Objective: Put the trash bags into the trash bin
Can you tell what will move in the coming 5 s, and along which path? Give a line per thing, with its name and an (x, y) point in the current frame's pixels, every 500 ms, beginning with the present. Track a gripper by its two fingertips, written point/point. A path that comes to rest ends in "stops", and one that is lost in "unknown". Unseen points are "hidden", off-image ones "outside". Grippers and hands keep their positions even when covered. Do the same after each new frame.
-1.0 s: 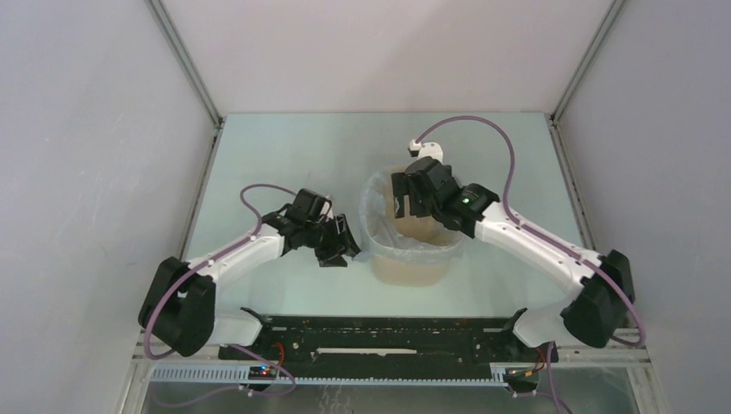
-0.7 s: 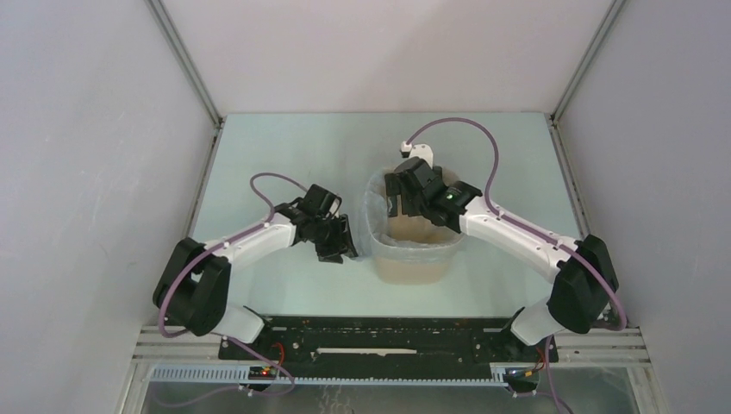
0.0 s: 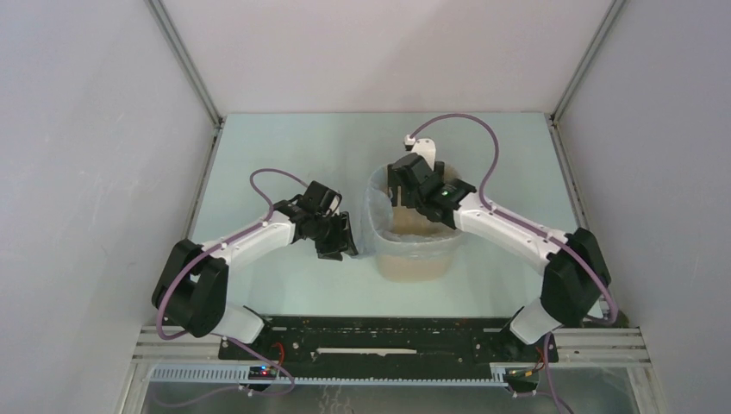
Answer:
translucent blue trash bag: (411, 212) (412, 210) (412, 208) (412, 207) (413, 207) (413, 207) (408, 204) (400, 199) (405, 196) stops
beige trash bin: (415, 221) (416, 218) (416, 216) (417, 215) (418, 214) (418, 213) (412, 210) (405, 205) (409, 201) stops
robot's left gripper: (343, 258)/(357, 255) (342, 258)/(357, 255) (344, 259)/(358, 256) (343, 261)/(359, 257) (343, 261)/(359, 258) (345, 257)/(361, 254) (345, 258)/(362, 254) (347, 260)/(365, 256) (347, 248)/(370, 244) (324, 239)/(351, 235) (228, 158)/(251, 150)
robot's right gripper: (395, 193)/(425, 191) (401, 201)/(433, 198) (389, 230)/(419, 227) (390, 224)/(420, 221) (391, 232)/(420, 228) (388, 241)/(417, 237) (387, 229)/(416, 224) (386, 226)/(416, 221) (388, 189)/(422, 184) (456, 155)/(493, 155) (590, 171)/(612, 171)

